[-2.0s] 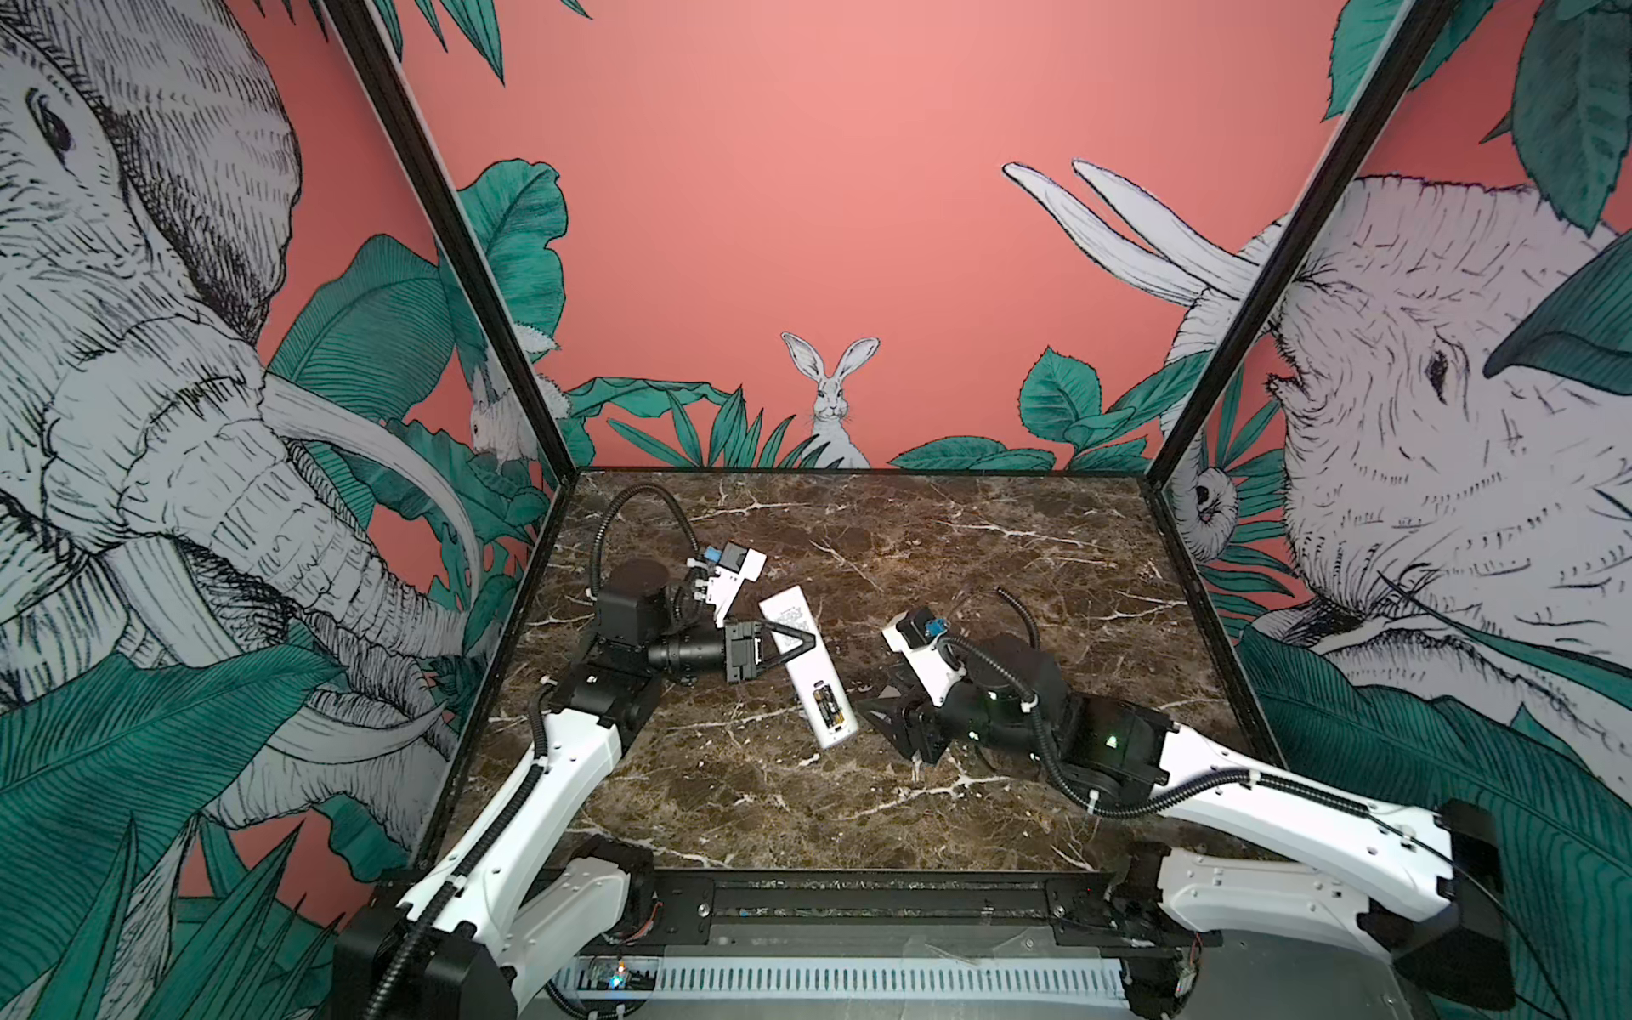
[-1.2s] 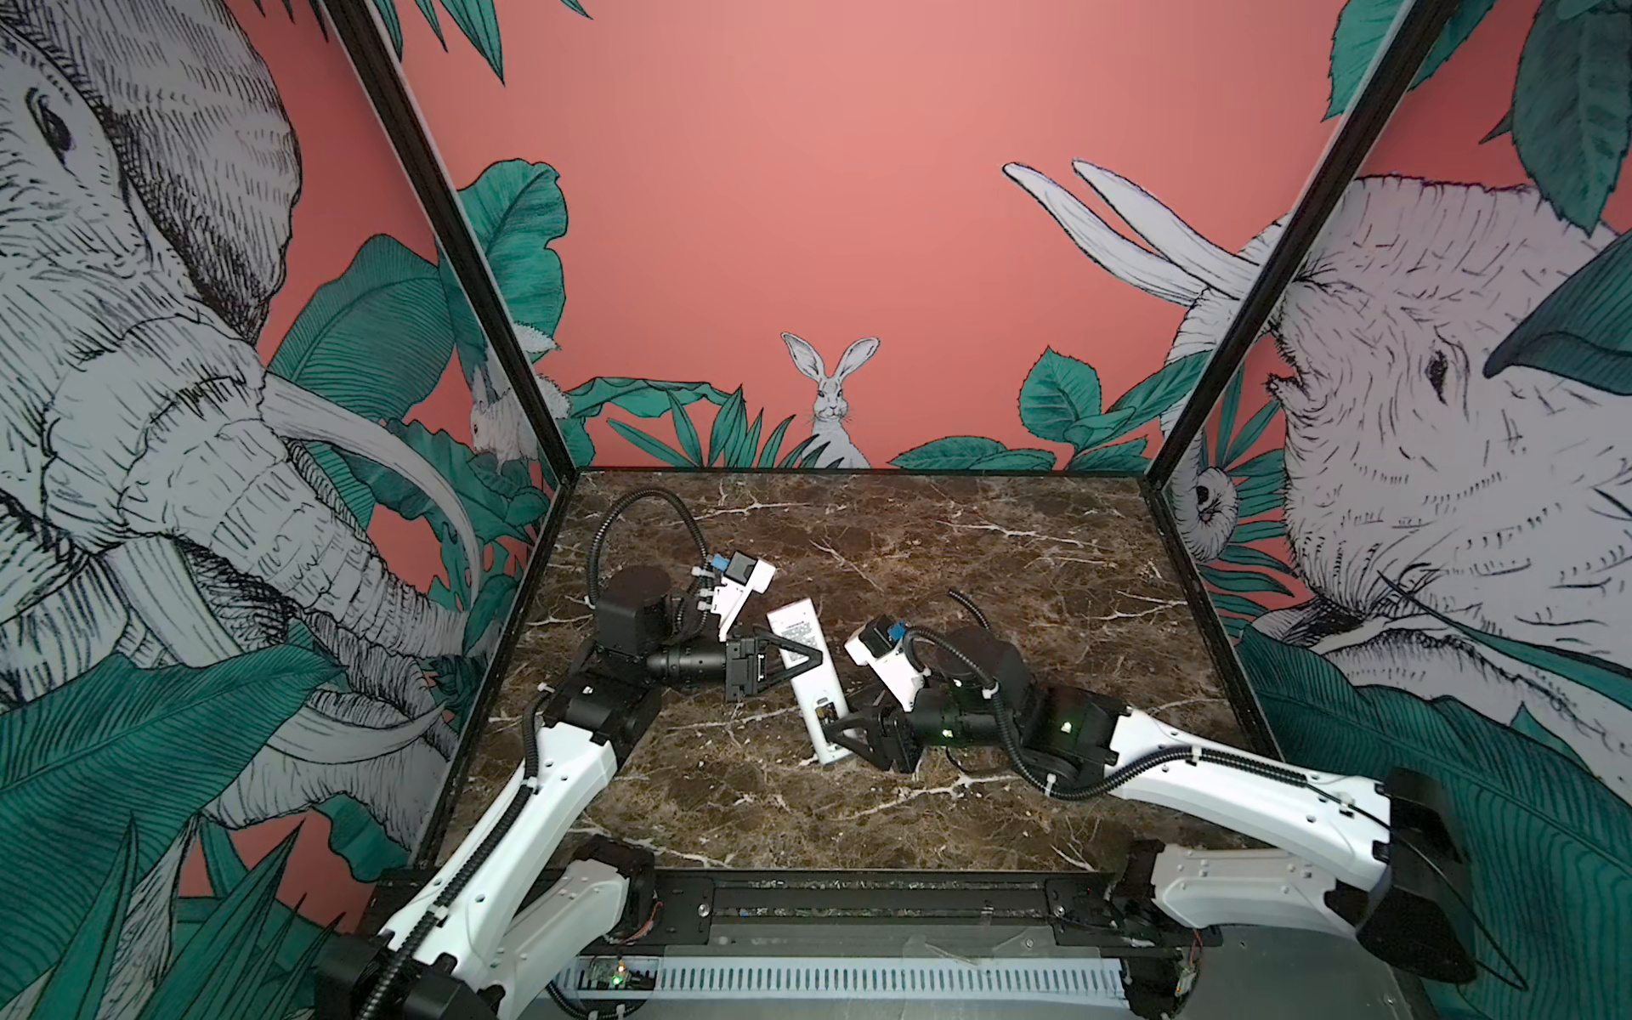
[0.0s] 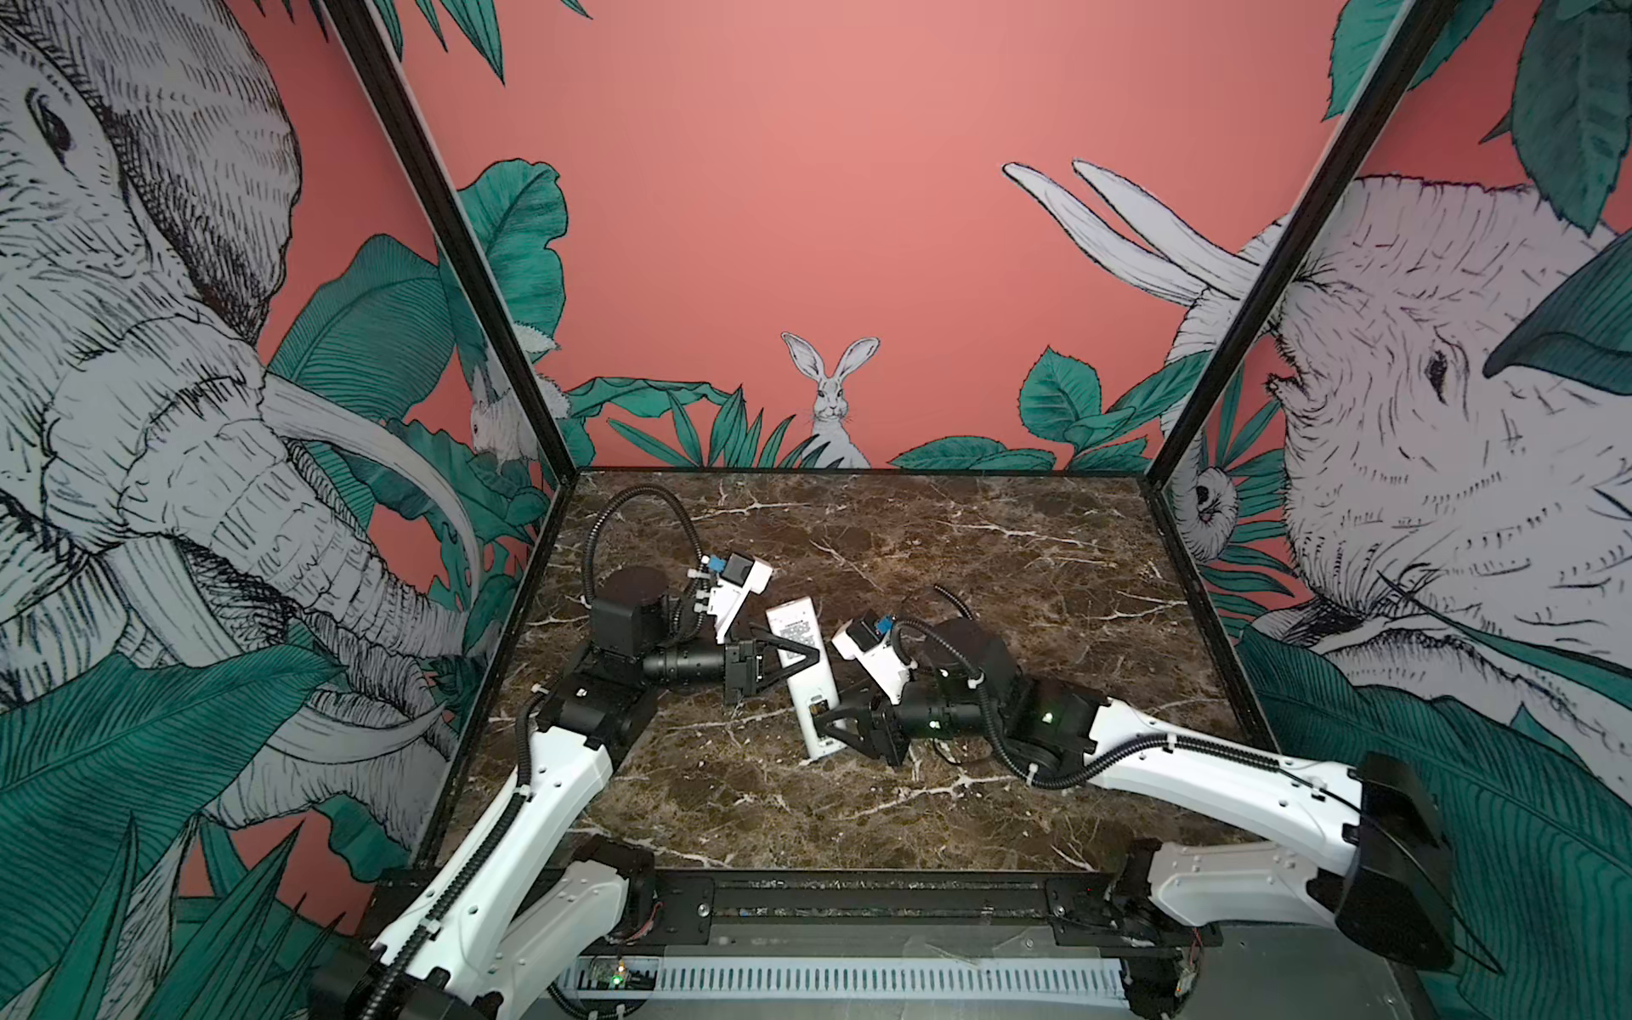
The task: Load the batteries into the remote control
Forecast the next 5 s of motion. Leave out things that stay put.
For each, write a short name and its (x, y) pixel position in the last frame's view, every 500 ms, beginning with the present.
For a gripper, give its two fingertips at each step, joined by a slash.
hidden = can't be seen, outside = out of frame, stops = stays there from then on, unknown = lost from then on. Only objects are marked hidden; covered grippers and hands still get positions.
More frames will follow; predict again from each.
white remote control: (808, 678) (785, 678) (766, 690) (784, 709) (787, 722) (783, 730) stops
robot's left gripper: (814, 657)/(816, 663) (783, 649)/(790, 653) (778, 666)/(786, 667) (792, 687)/(799, 686) (789, 698)/(796, 695) (773, 707)/(786, 700) (764, 715)/(790, 698) (754, 702)/(787, 686) (814, 680)/(851, 699) (858, 683)/(889, 746) (873, 683)/(896, 747)
robot's right gripper: (816, 721)/(827, 705) (850, 710)/(882, 688) (852, 719)/(875, 706) (858, 726)/(878, 714) (863, 721)/(871, 716) (866, 719)/(867, 718) (869, 715)/(869, 715) (875, 705)/(876, 705) (905, 684)/(906, 684) stops

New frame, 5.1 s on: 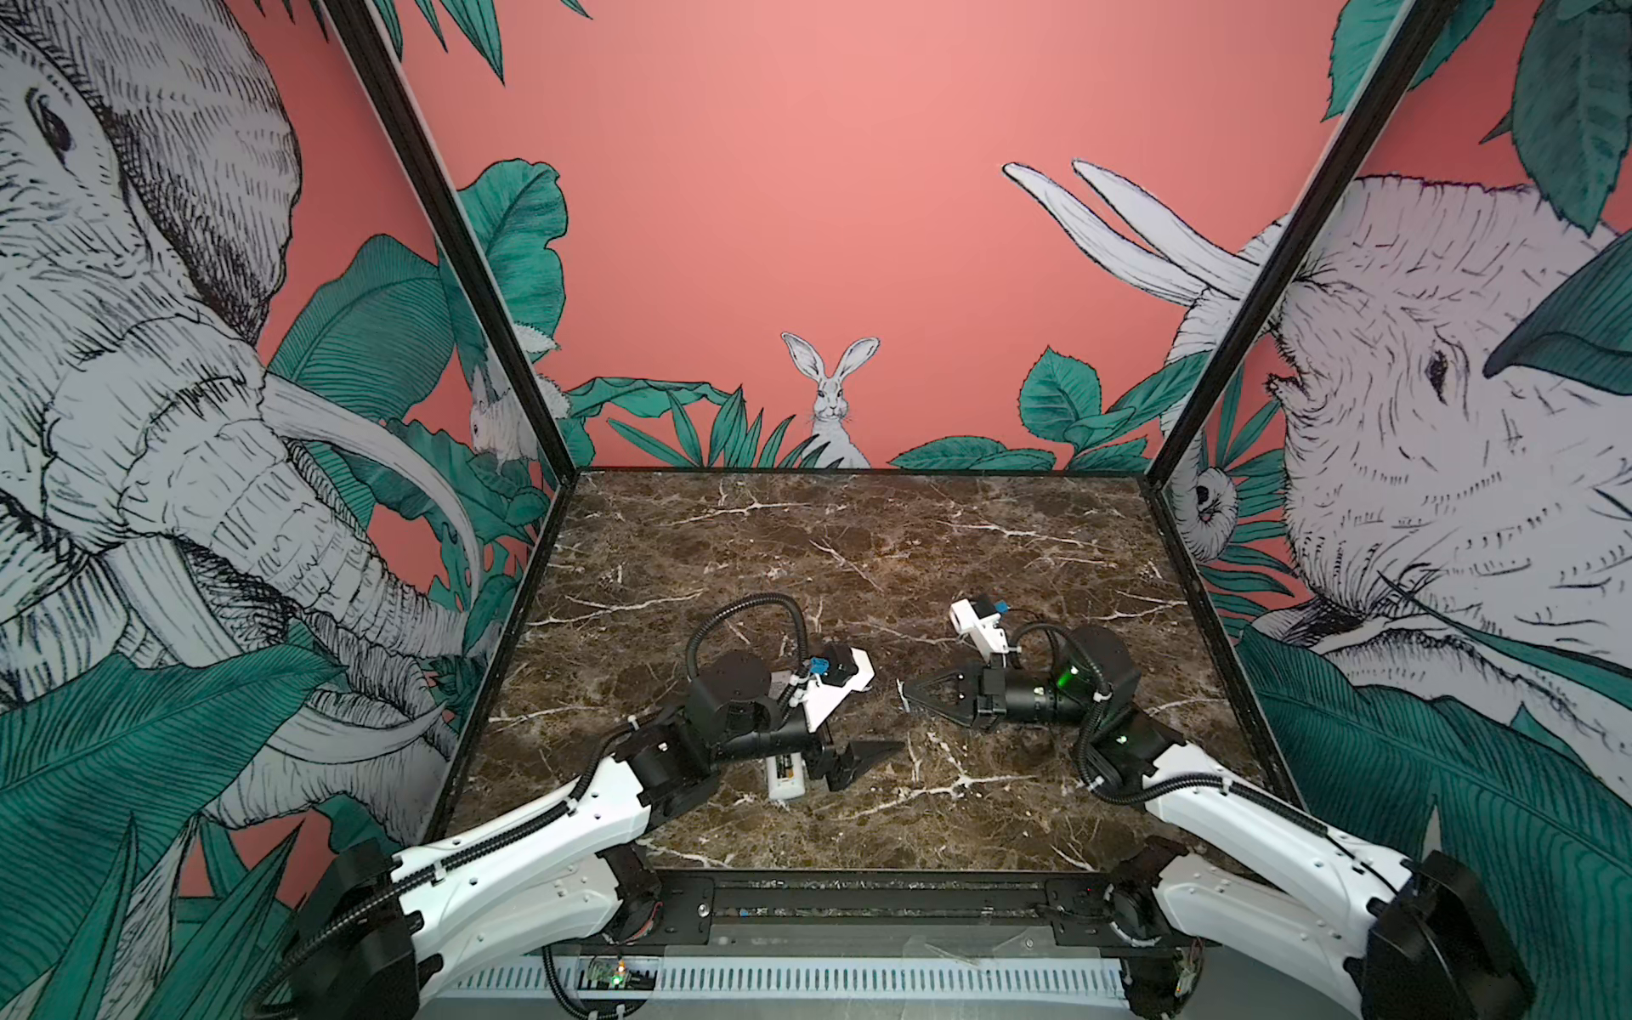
robot's left gripper: (877, 684)/(899, 749) (911, 677)/(925, 724) (921, 694)/(925, 713) (893, 693)/(901, 709) (866, 700)/(878, 710) (889, 691)/(902, 695) (898, 680)/(913, 681) (896, 672)/(927, 674) (819, 639)/(875, 639) (741, 667)/(801, 665) (749, 772)/(808, 766)
robot's right gripper: (904, 691)/(904, 691) (917, 697)/(916, 697) (918, 692)/(918, 695) (936, 675)/(937, 687) (976, 726)/(1004, 729) (981, 748)/(1025, 748) (981, 754)/(1023, 750) (976, 751)/(1023, 754) (981, 736)/(1028, 753) (930, 713)/(988, 717) (908, 688)/(969, 685)

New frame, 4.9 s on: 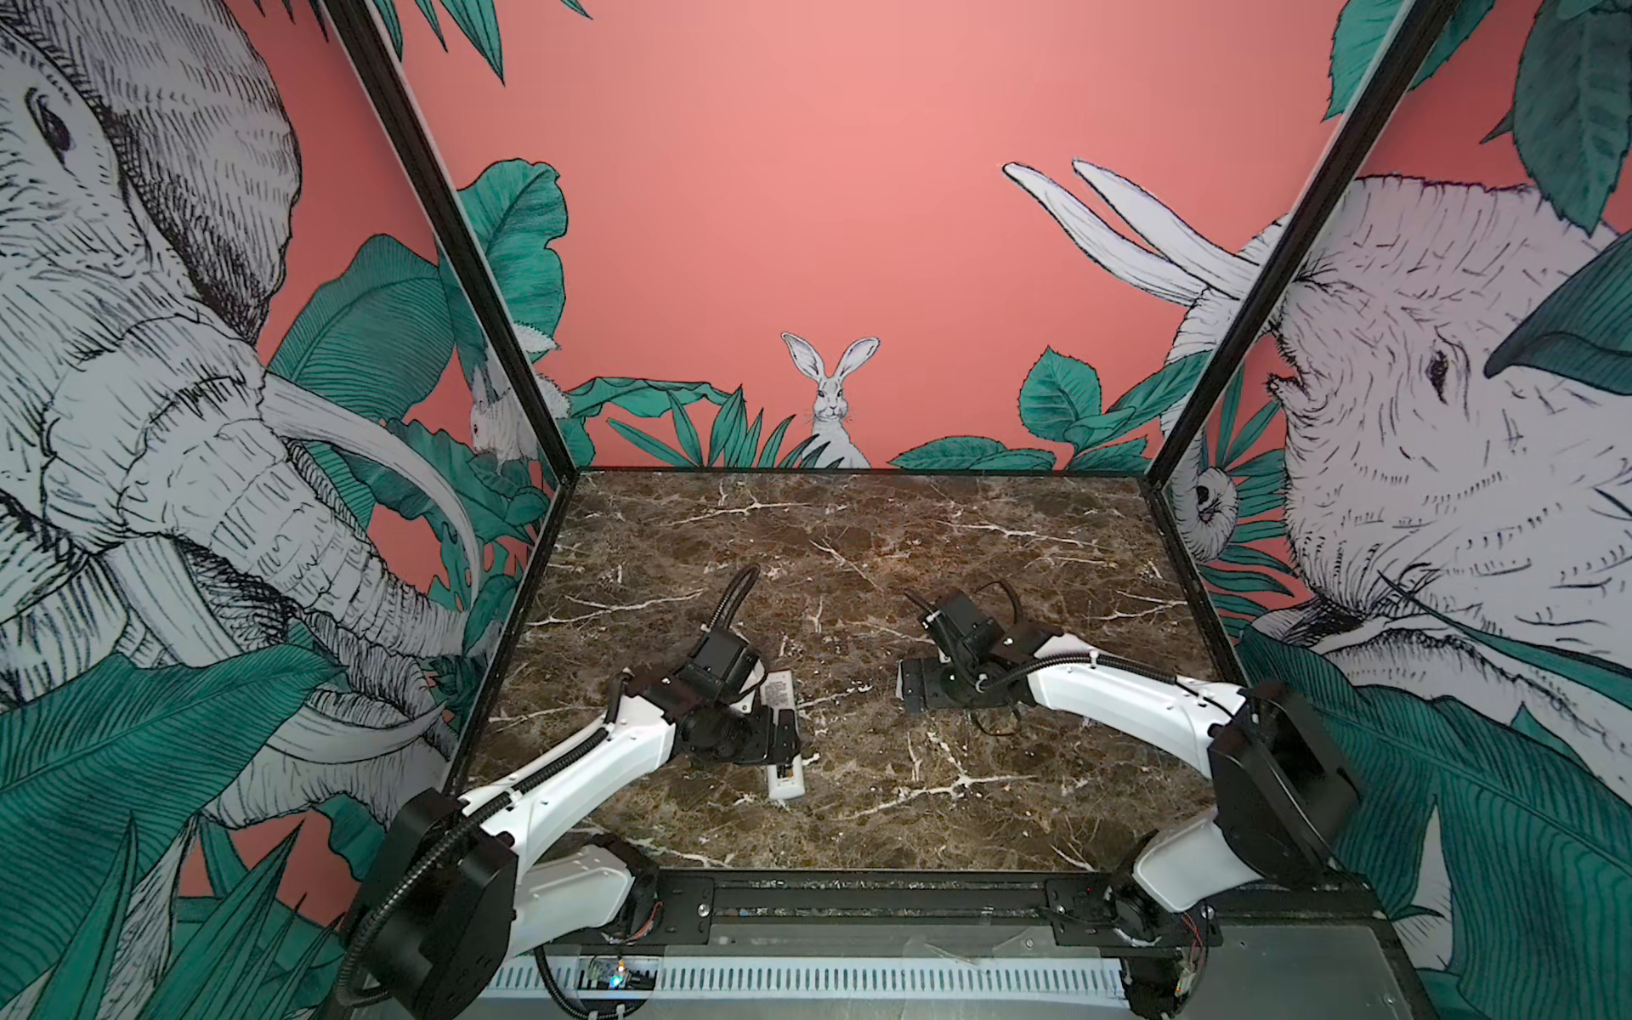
robot's left gripper: (742, 755)/(801, 749) (792, 787)/(847, 778) (771, 728)/(825, 718) (719, 703)/(774, 691) (714, 703)/(769, 691) (724, 697)/(776, 688) (727, 698)/(779, 689) (731, 699)/(781, 689) (738, 706)/(787, 696) (718, 723)/(776, 716) (683, 724)/(747, 733)
robot's right gripper: (906, 692)/(967, 689) (915, 692)/(976, 685) (896, 691)/(955, 680) (860, 690)/(909, 678) (854, 694)/(894, 680) (865, 682)/(893, 670) (874, 671)/(892, 663) (876, 669)/(888, 664) (874, 685)/(885, 678) (830, 699)/(840, 691) (804, 722)/(814, 713)

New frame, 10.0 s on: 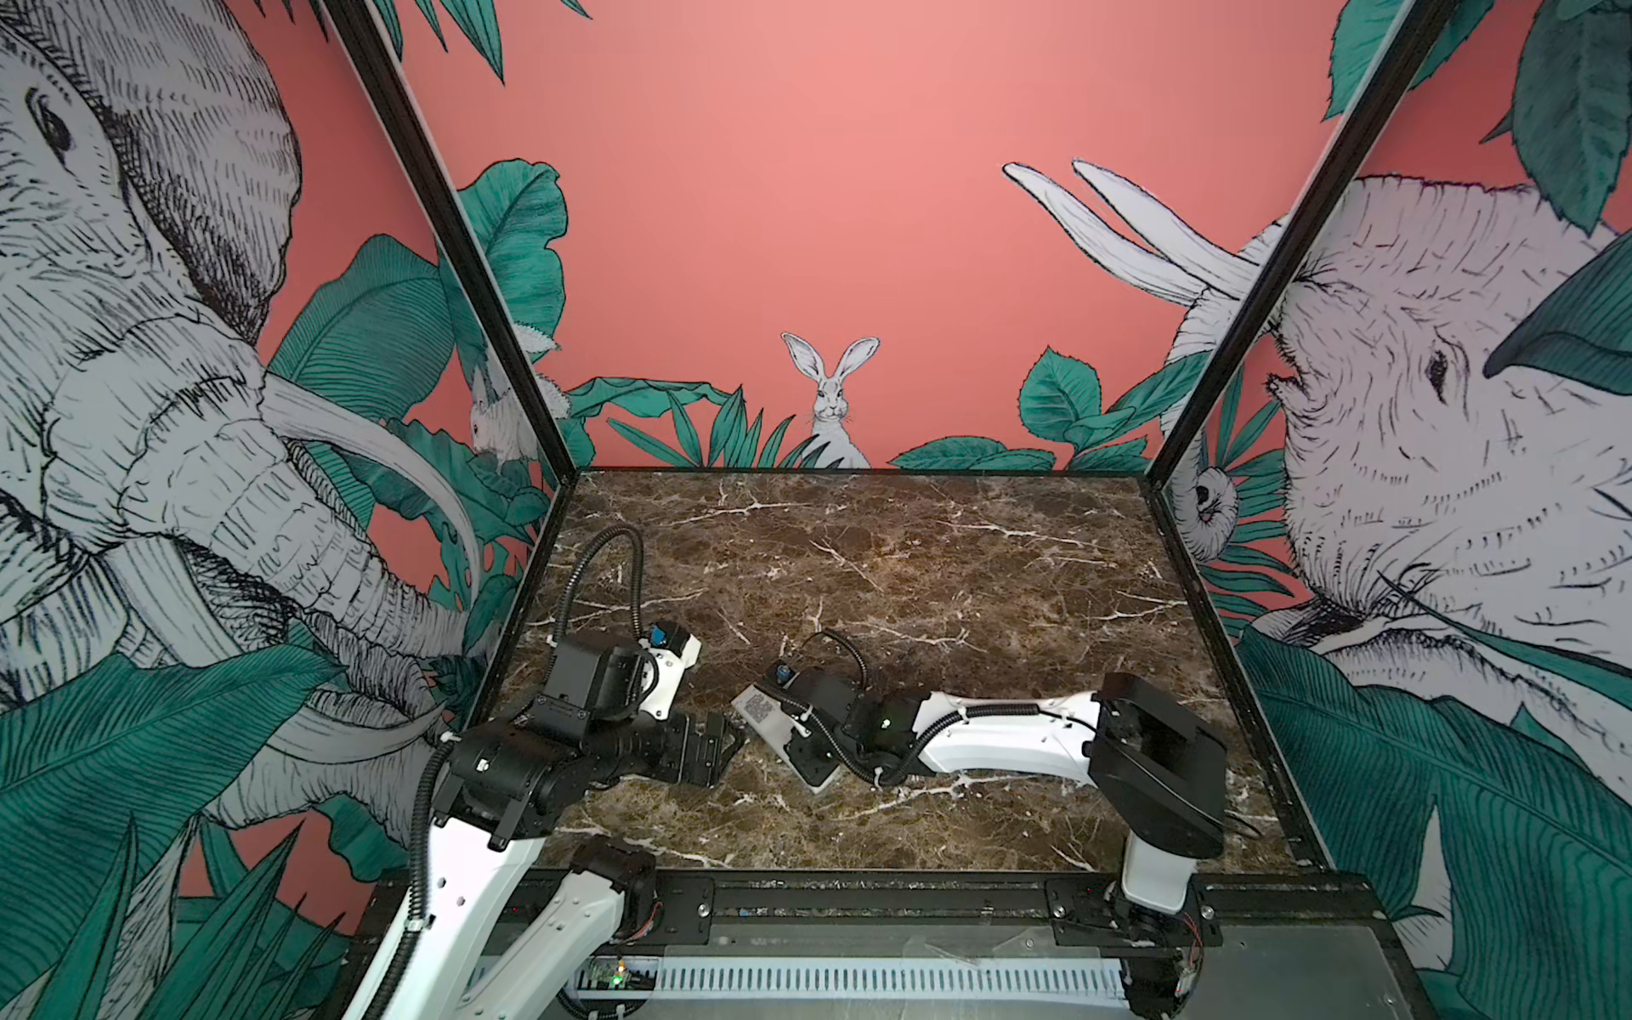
white remote control: (788, 737) (788, 737) (787, 738) (787, 739) (788, 739) (788, 739) (787, 739) (785, 739) (784, 738) (805, 707) (822, 671)
white battery cover: (801, 755) (801, 755) (800, 757) (798, 761) (798, 762) (798, 762) (798, 762) hidden hidden hidden (835, 697)
robot's left gripper: (683, 724)/(746, 737) (683, 724)/(745, 737) (683, 724)/(746, 737) (683, 724)/(745, 737) (683, 725)/(745, 738) (683, 725)/(745, 738) (682, 725)/(745, 738) (682, 725)/(745, 739) (682, 724)/(744, 738) (694, 702)/(754, 716) (752, 656)/(796, 668)
robot's right gripper: (794, 739)/(795, 738) (797, 740)/(798, 739) (815, 741)/(816, 740) (813, 747)/(831, 732) (805, 749)/(826, 730) (803, 756)/(826, 734) (792, 773)/(821, 746) (790, 782)/(820, 755) (793, 776)/(818, 755) (820, 745)/(844, 729) (833, 714)/(851, 701)

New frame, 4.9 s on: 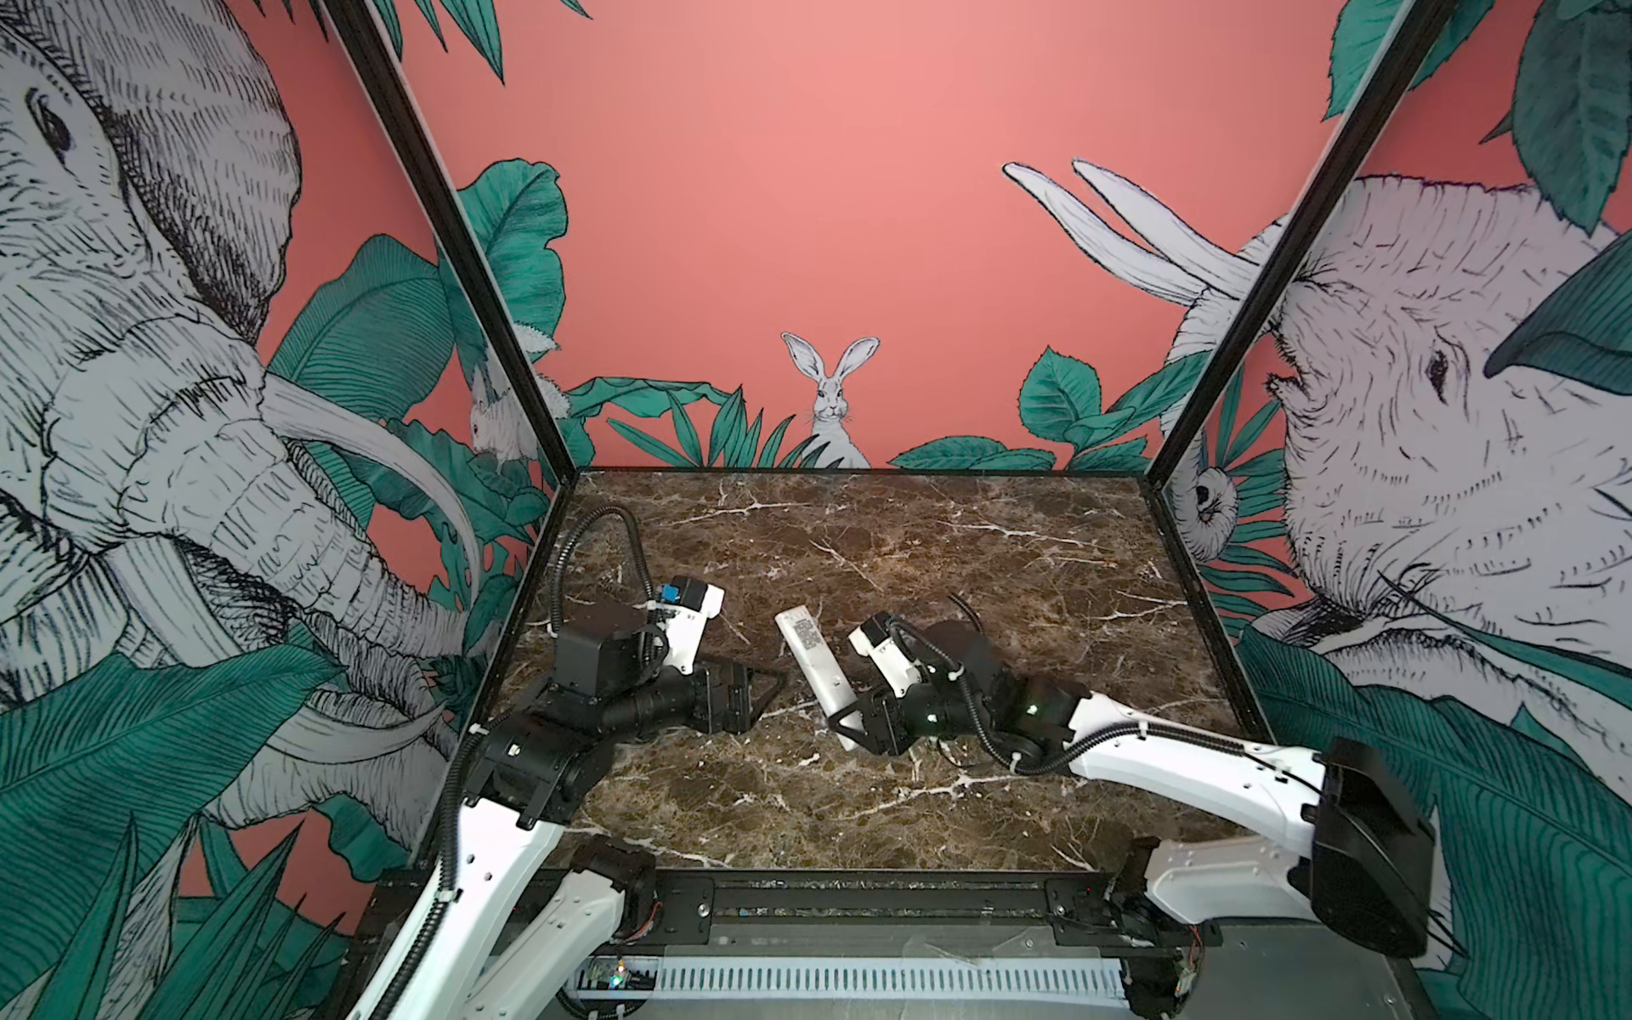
white remote control: (821, 678) (825, 640) (829, 627) (833, 627) (836, 626) (834, 618) (832, 612) (826, 627) (816, 648) stops
white battery cover: (834, 704) (840, 671) (844, 660) hidden hidden hidden hidden hidden hidden hidden hidden
robot's left gripper: (739, 665)/(787, 678) (793, 618)/(820, 637) (827, 590)/(839, 618) (833, 592)/(837, 616) (835, 596)/(837, 613) (834, 595)/(840, 613) (833, 584)/(846, 594) (823, 606)/(848, 606) (809, 628)/(838, 626) stops
robot's right gripper: (831, 723)/(850, 709) (839, 682)/(847, 674) (840, 681)/(839, 673) (847, 680)/(843, 671) (847, 679)/(842, 669) (842, 678)/(839, 670) (863, 705)/(883, 693) (910, 725)/(961, 704) (933, 753)/(986, 732) (921, 772)/(972, 748) (913, 776)/(965, 749)

